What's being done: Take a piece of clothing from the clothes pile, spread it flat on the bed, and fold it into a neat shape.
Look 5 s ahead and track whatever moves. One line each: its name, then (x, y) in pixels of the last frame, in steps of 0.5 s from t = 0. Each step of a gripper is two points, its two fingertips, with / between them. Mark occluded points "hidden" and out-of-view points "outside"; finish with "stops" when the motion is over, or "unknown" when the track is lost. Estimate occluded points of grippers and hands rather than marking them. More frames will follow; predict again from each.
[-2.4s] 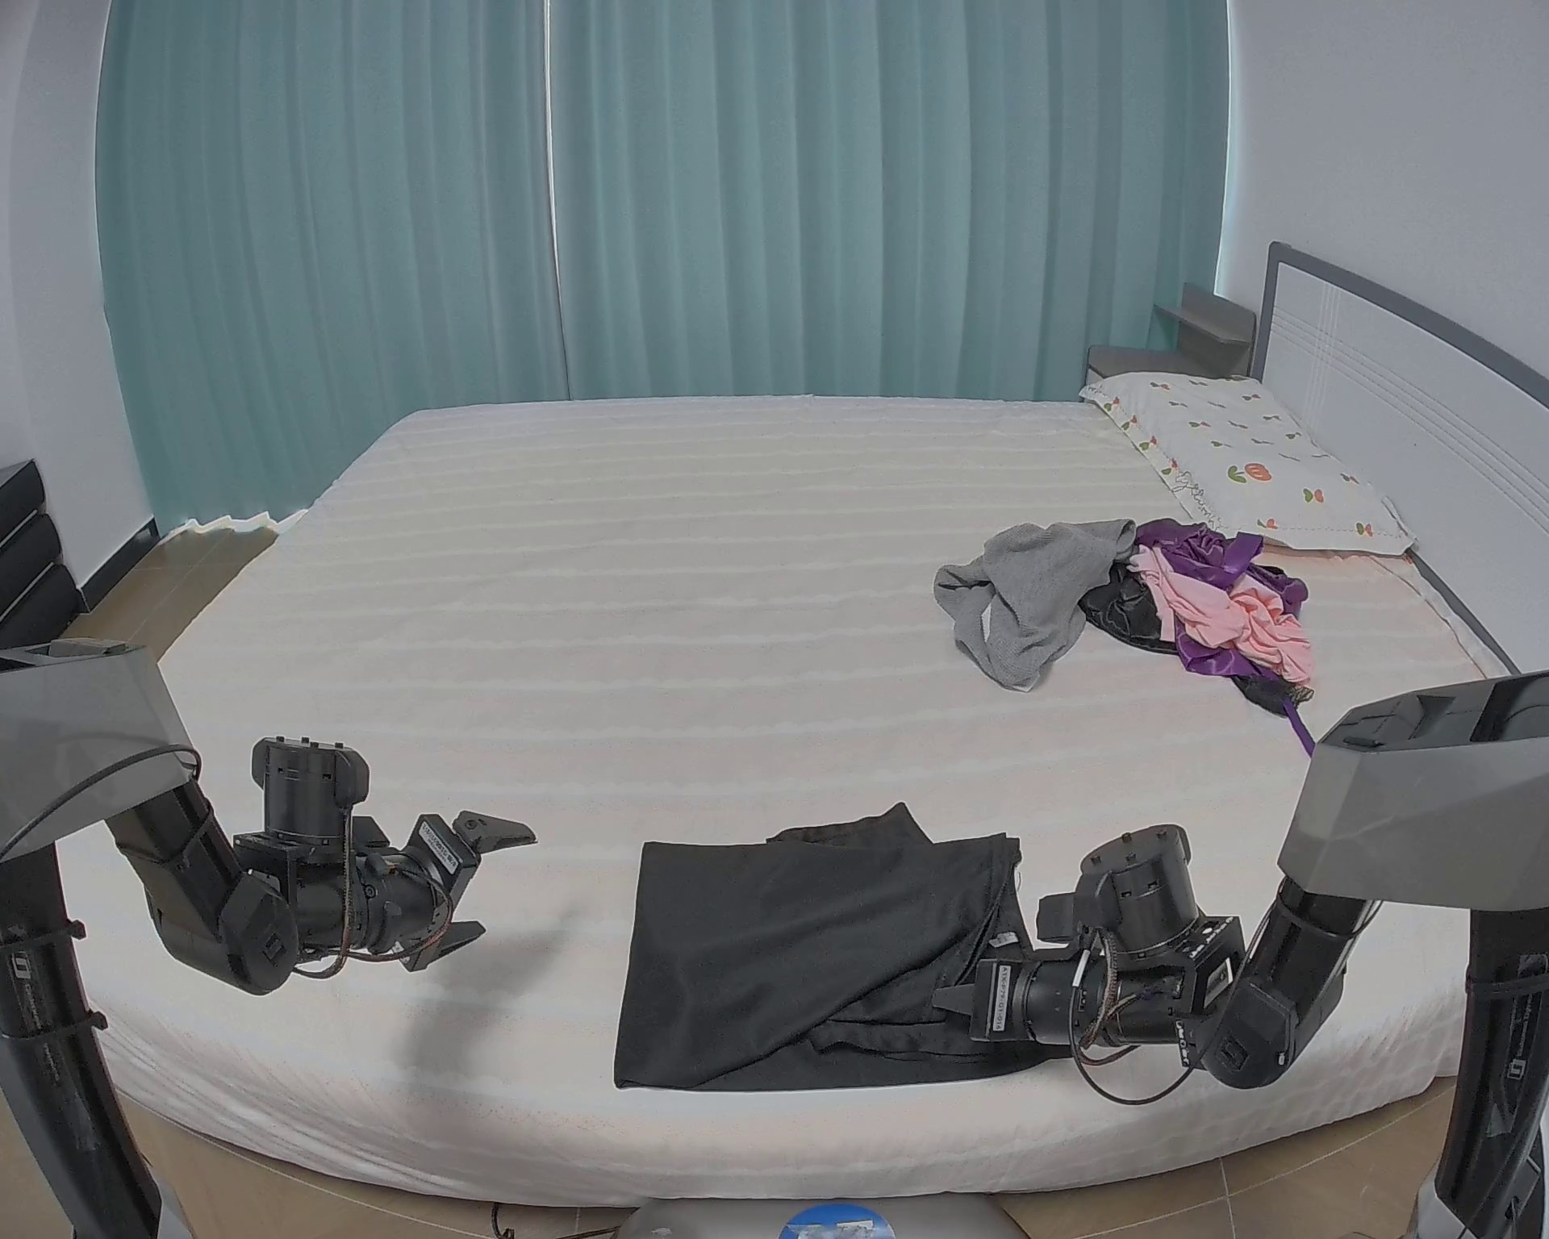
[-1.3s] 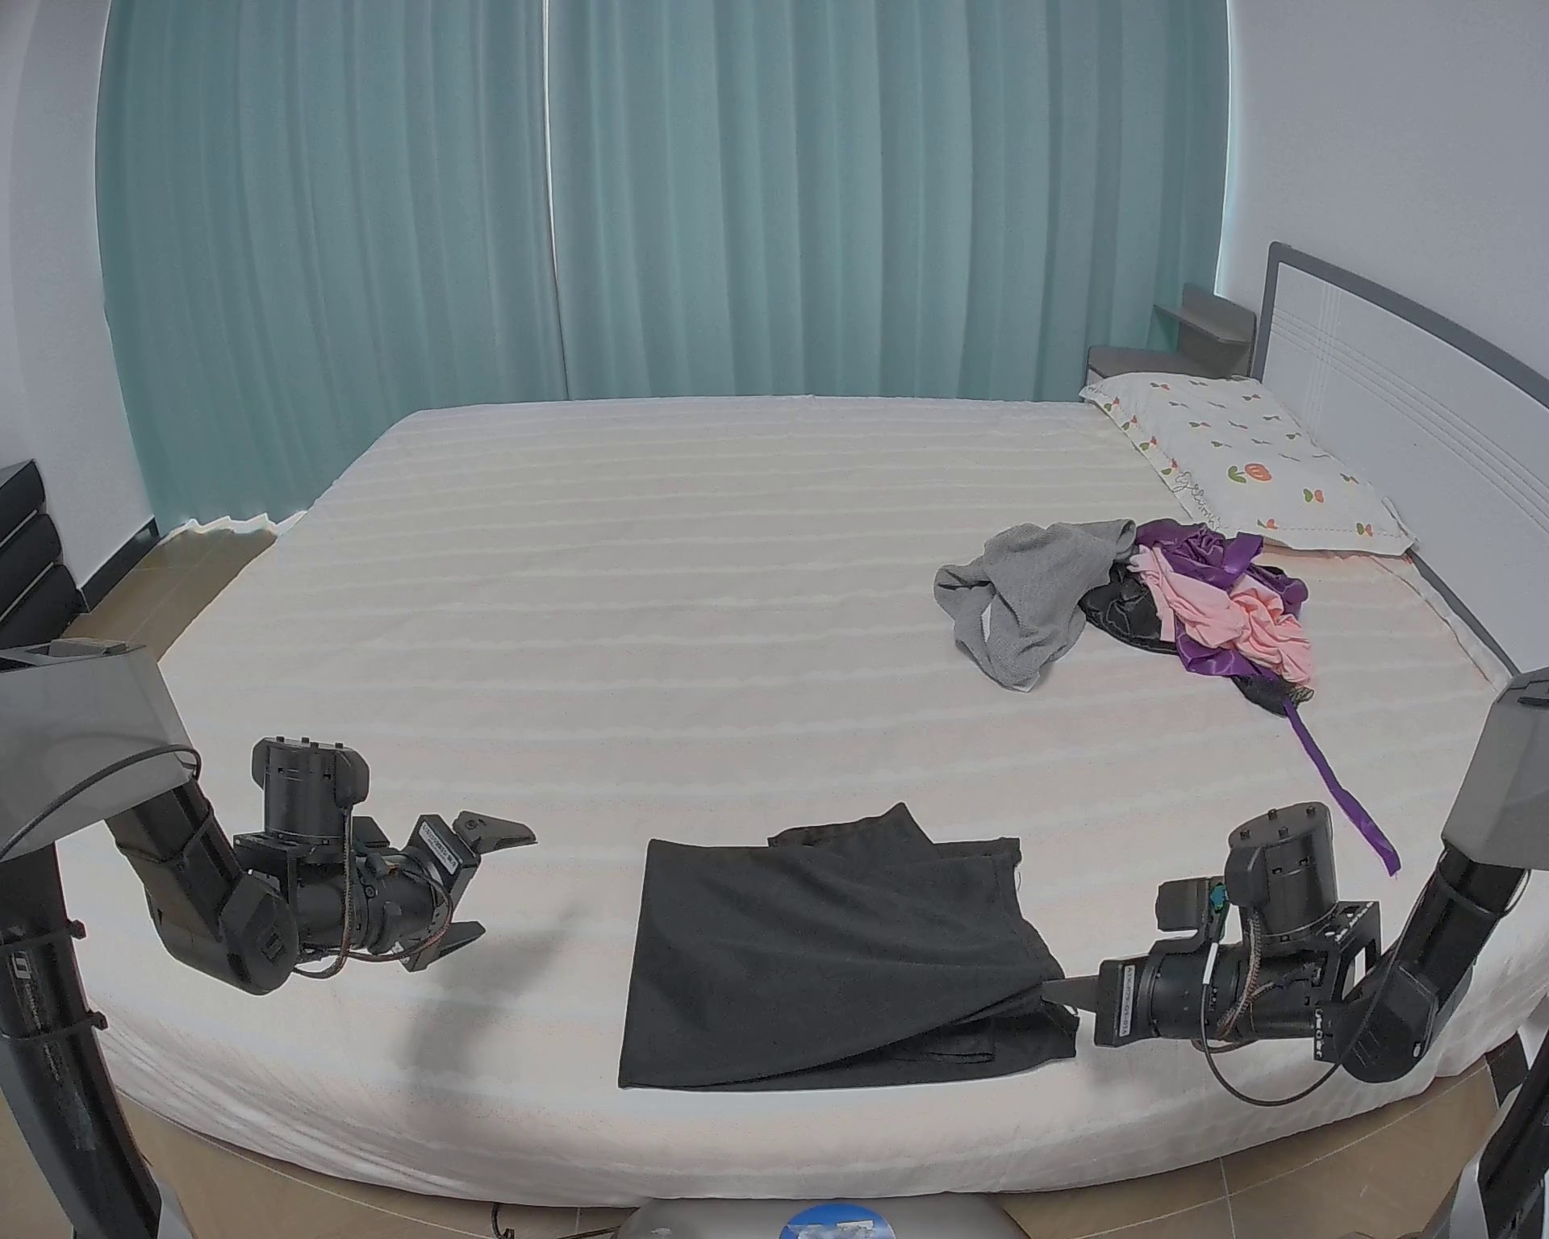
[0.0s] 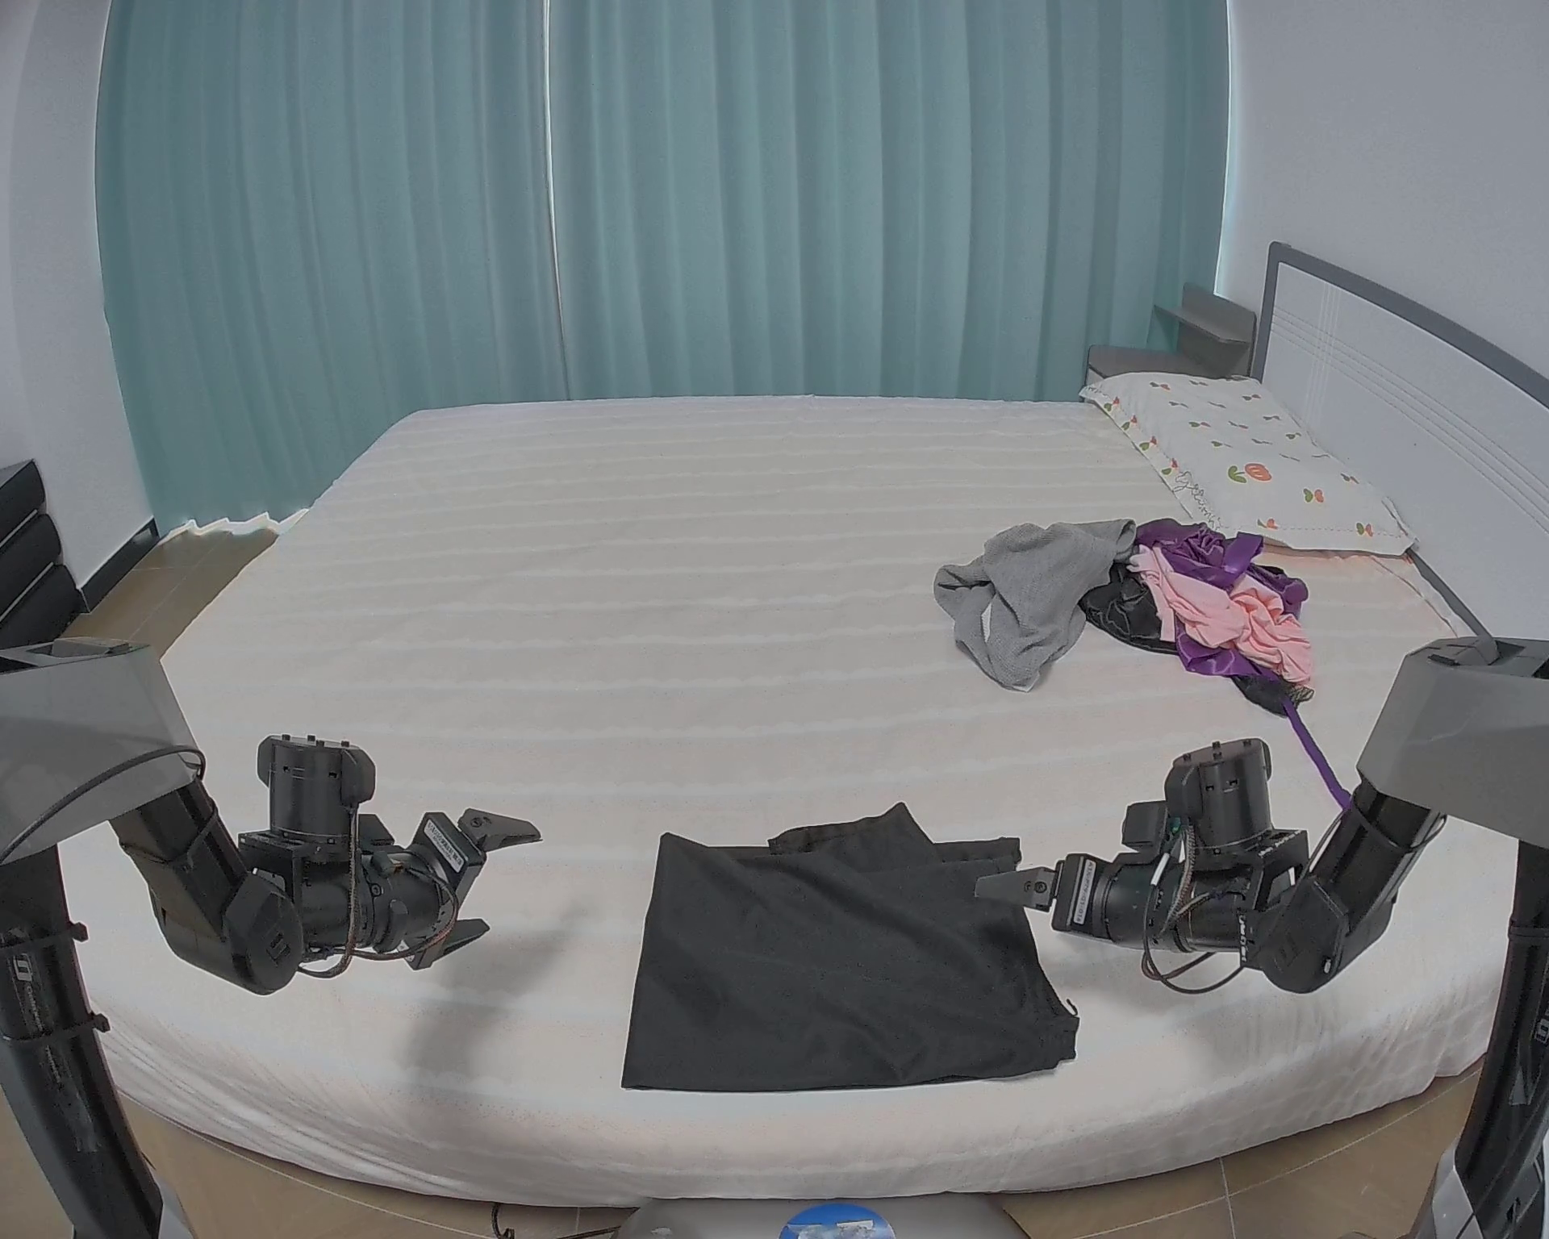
black folded trousers: (840, 961) (802, 962) (782, 967) stops
robot's left gripper: (486, 925)/(535, 837) (508, 926)/(562, 839) (540, 861)/(597, 776) (568, 865)/(629, 786) (570, 873)/(630, 793) (569, 874)/(630, 795) (572, 881)/(641, 812) (582, 881)/(658, 822) (620, 856)/(625, 852) (606, 854)/(611, 850) (604, 860)/(615, 852)
robot's right gripper: (983, 892)/(1063, 916) (960, 861)/(1037, 893) (904, 851)/(987, 879) (877, 840)/(963, 867) (870, 851)/(956, 876) (870, 863)/(954, 887) (923, 878)/(928, 879) (950, 844)/(955, 845) (955, 843)/(960, 845) (963, 835)/(968, 837) (948, 824)/(970, 832)

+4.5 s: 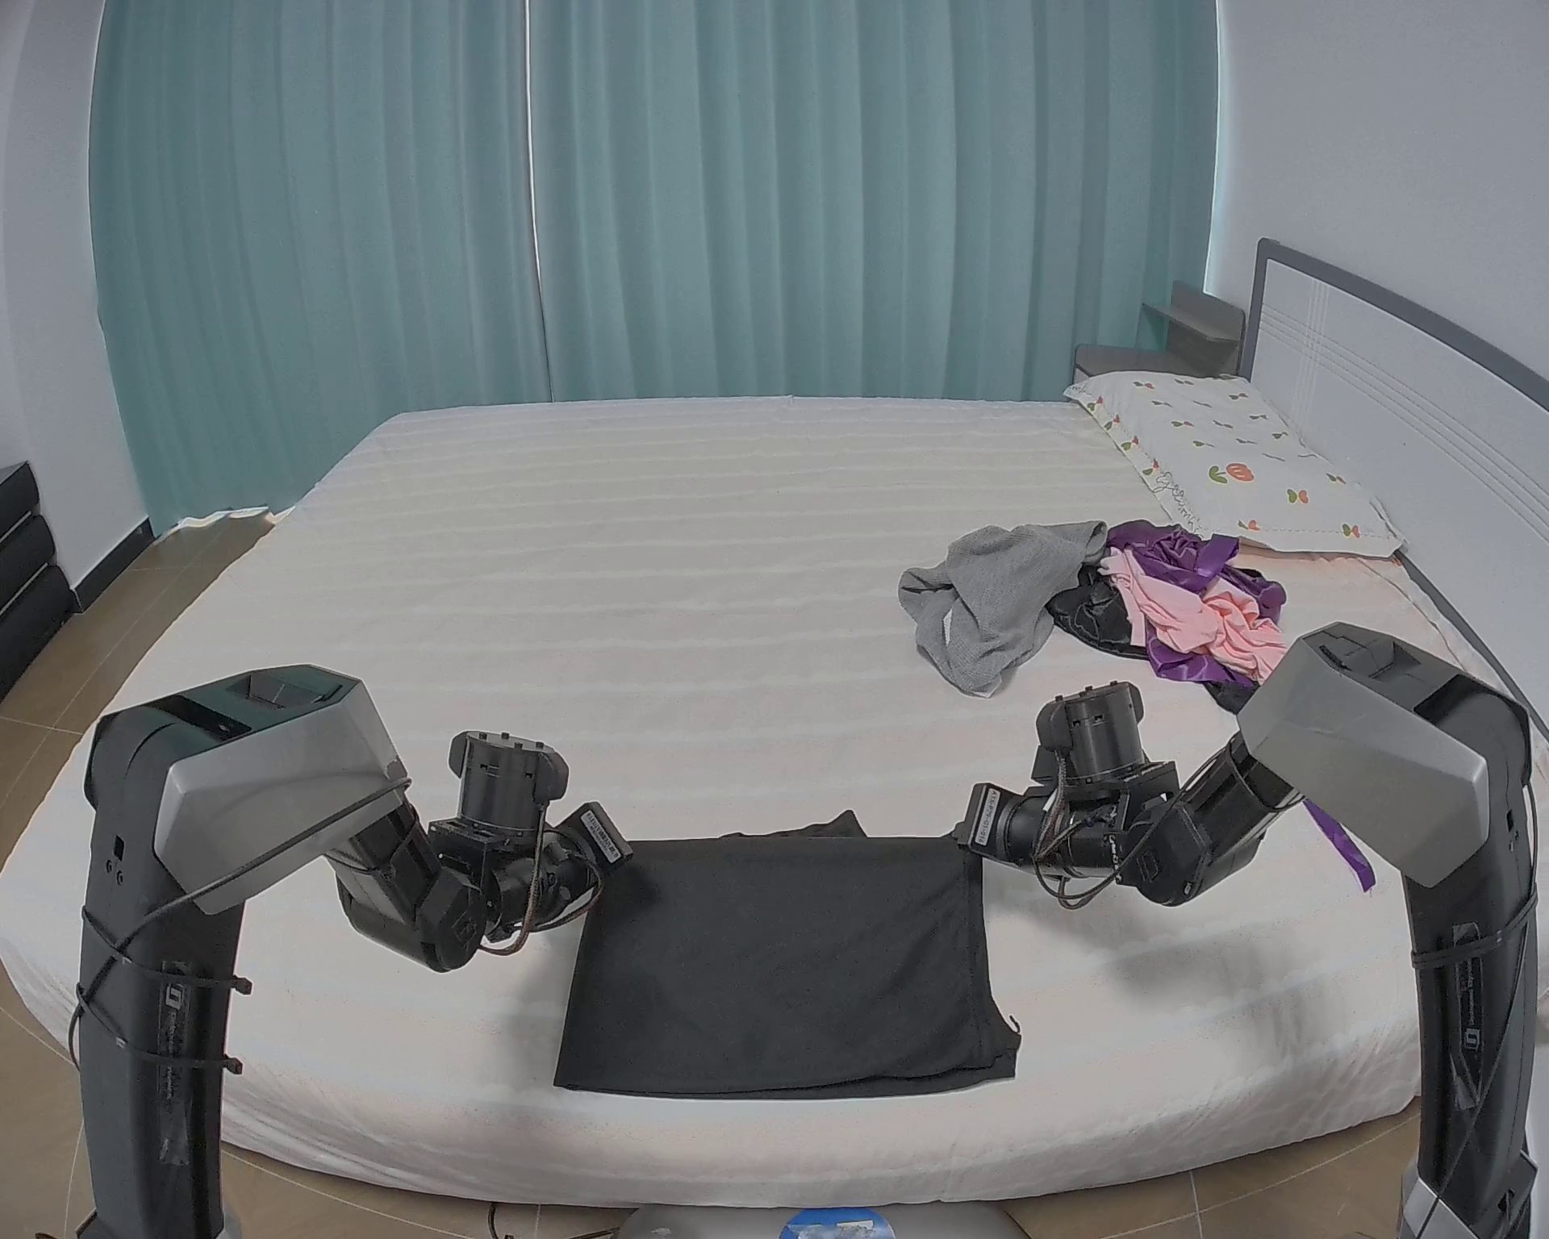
robot's left gripper: (606, 854)/(611, 850) (604, 860)/(615, 852) (570, 881)/(641, 815) (530, 892)/(589, 813) (520, 888)/(577, 807) (520, 887)/(578, 806) (520, 886)/(578, 805) (520, 887)/(578, 806) (522, 887)/(580, 807) (522, 888)/(581, 808) (546, 882)/(613, 810)
robot's right gripper: (963, 835)/(968, 837) (948, 824)/(970, 832) (929, 828)/(1014, 859) (927, 932)/(1015, 952) (916, 1000)/(1008, 1009) (992, 1033)/(997, 1032) (1007, 1038)/(1014, 1037) (955, 935)/(1045, 946) (915, 811)/(995, 852) (930, 826)/(963, 843) (967, 813)/(972, 816)

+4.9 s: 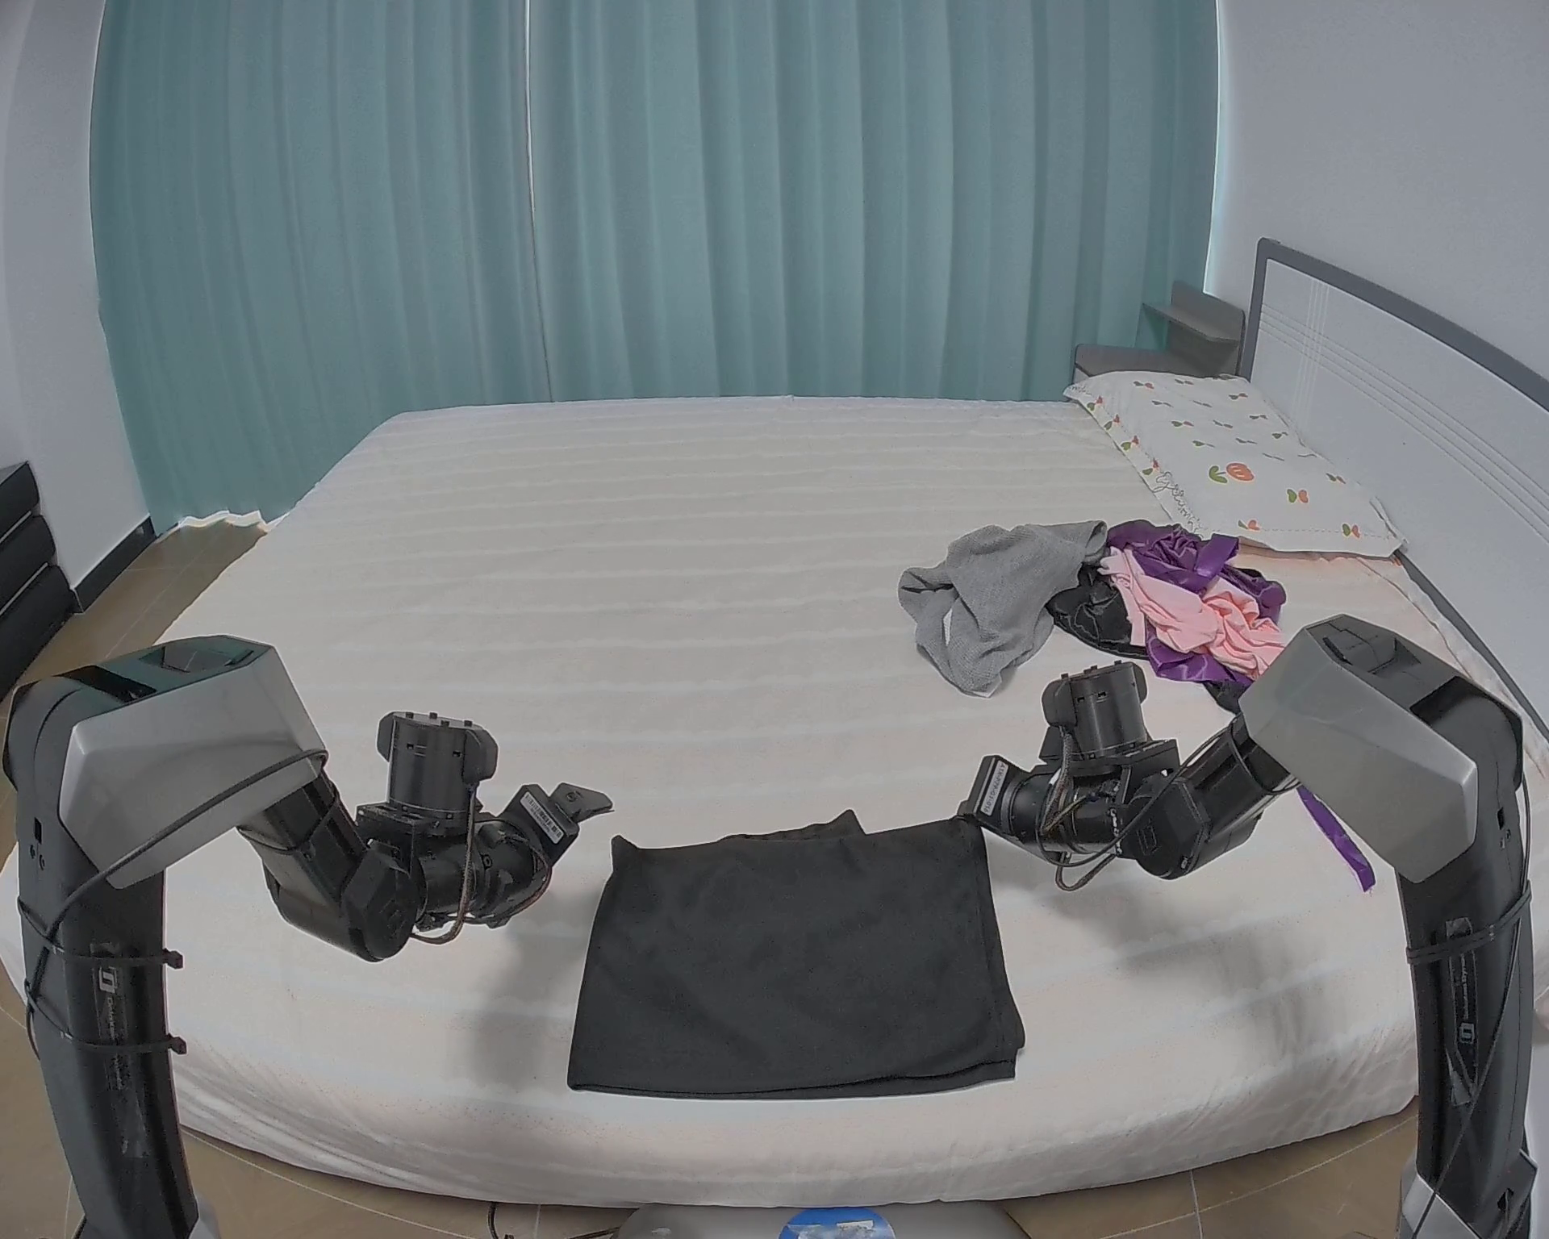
robot's left gripper: (541, 882)/(605, 806) (556, 876)/(626, 808) (577, 887)/(657, 833) (619, 862)/(637, 850) (605, 849)/(609, 845) (596, 847)/(601, 843) (562, 874)/(634, 808) (557, 887)/(627, 817) (585, 934)/(667, 892) stops
robot's right gripper: (964, 815)/(968, 818) (974, 811)/(978, 814) (983, 806)/(987, 809) (987, 805)/(991, 808) (984, 805)/(988, 808) (974, 813)/(978, 816) (935, 787)/(1013, 833) (996, 801)/(1067, 854) (1055, 830)/(1102, 892) (1066, 852)/(1106, 920) (1064, 860)/(1104, 927)

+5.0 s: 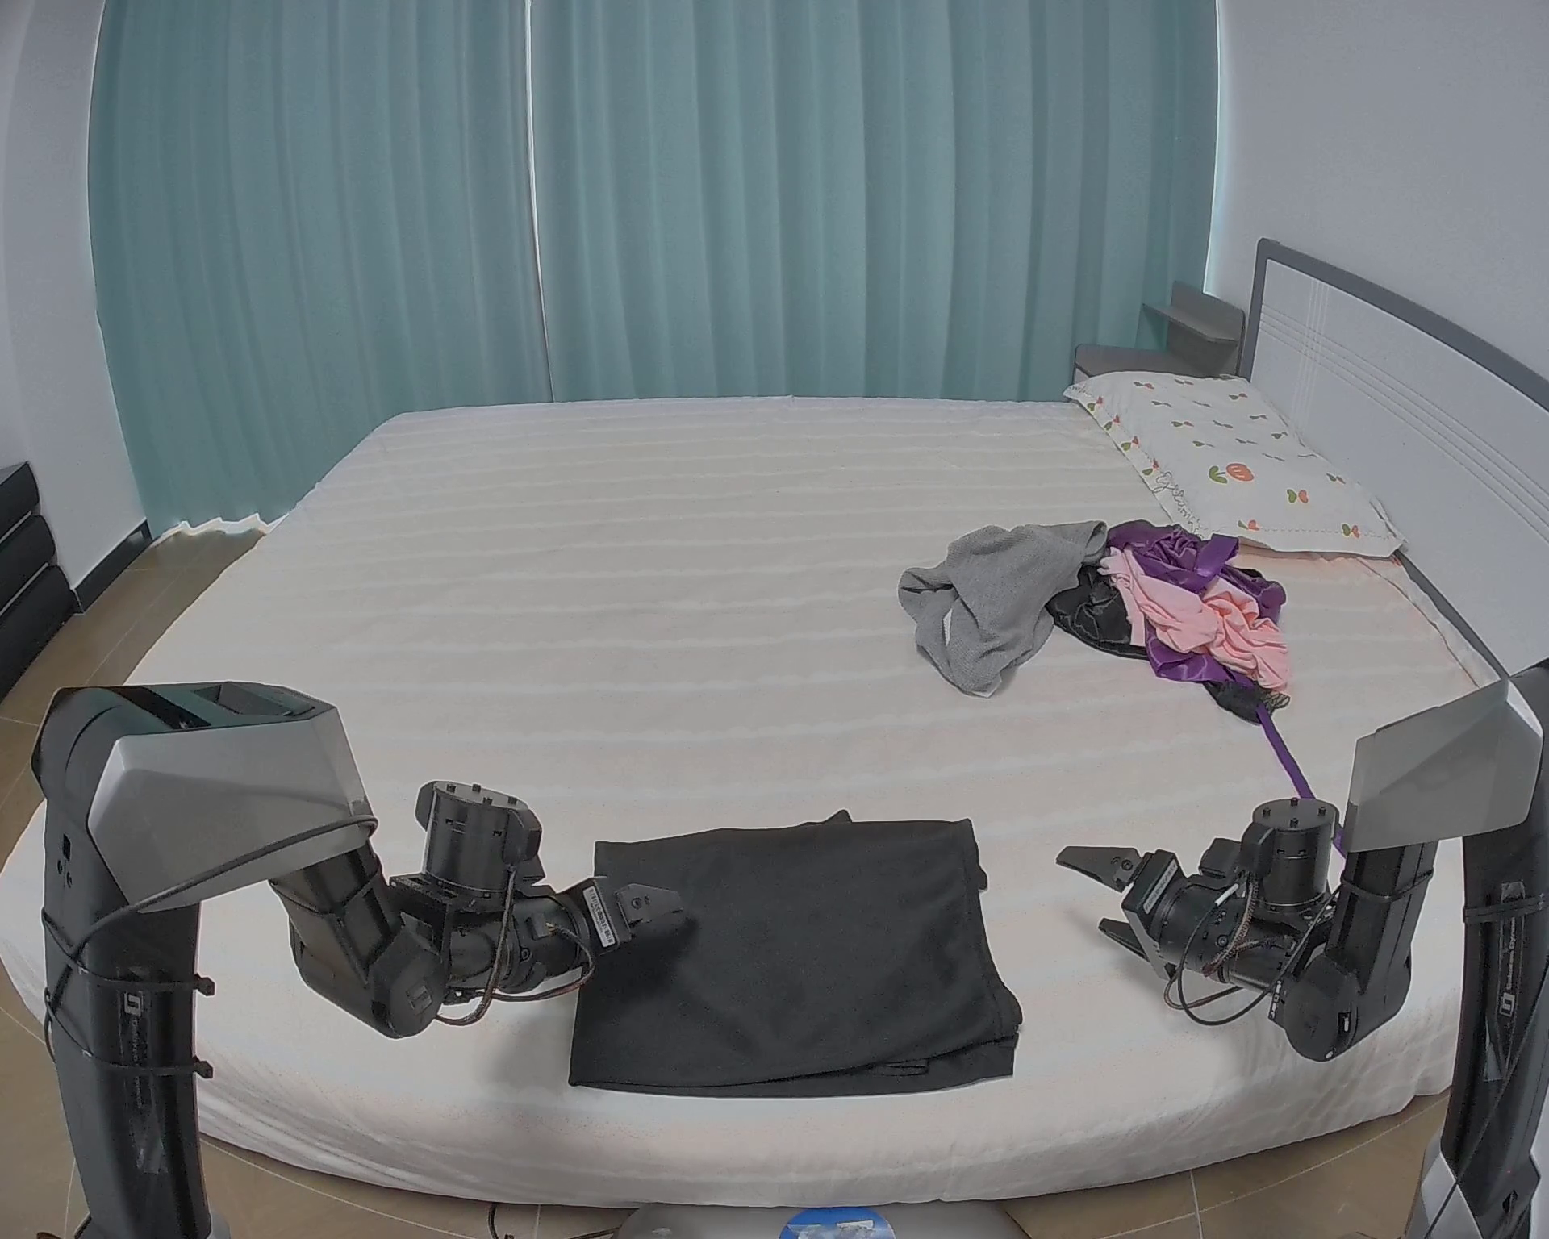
robot's left gripper: (586, 942)/(673, 902) (617, 932)/(638, 923) (615, 937)/(620, 934) (605, 925)/(610, 922) (601, 929)/(607, 926) (595, 918)/(600, 915) (566, 922)/(571, 919) (557, 928)/(562, 924) (569, 946)/(574, 943) (538, 978)/(623, 926) (533, 956)/(614, 895)

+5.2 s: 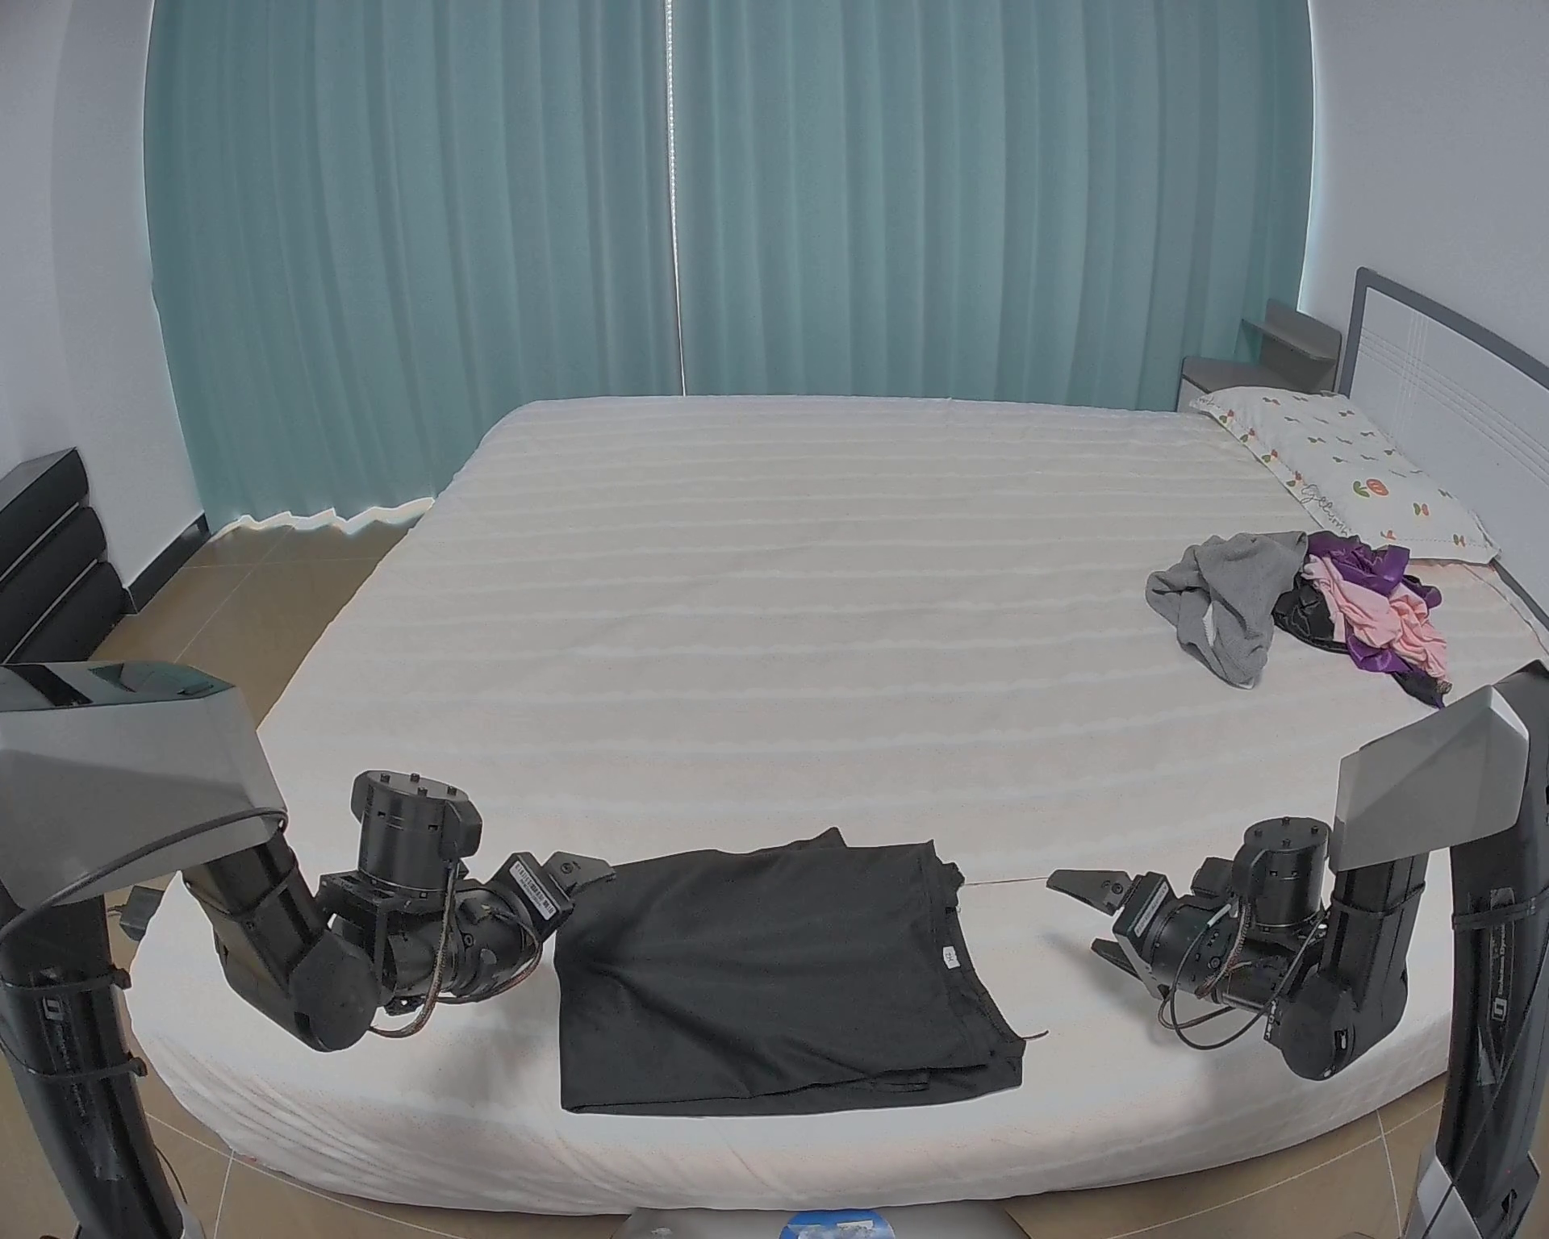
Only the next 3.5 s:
robot's left gripper: (534, 949)/(606, 875) (462, 879)/(532, 793) (270, 756)/(344, 669) (81, 783)/(147, 728) outside/(12, 896) outside/(42, 980) (46, 1007)/(149, 1062) (64, 1016)/(169, 1079)
robot's right gripper: (1054, 883)/(1097, 946) (1087, 870)/(1146, 919) (1256, 768)/(1322, 798) (1399, 873)/(1468, 861) (1474, 1035)/outside (1547, 968)/outside (1491, 1005)/outside (1476, 1019)/outside

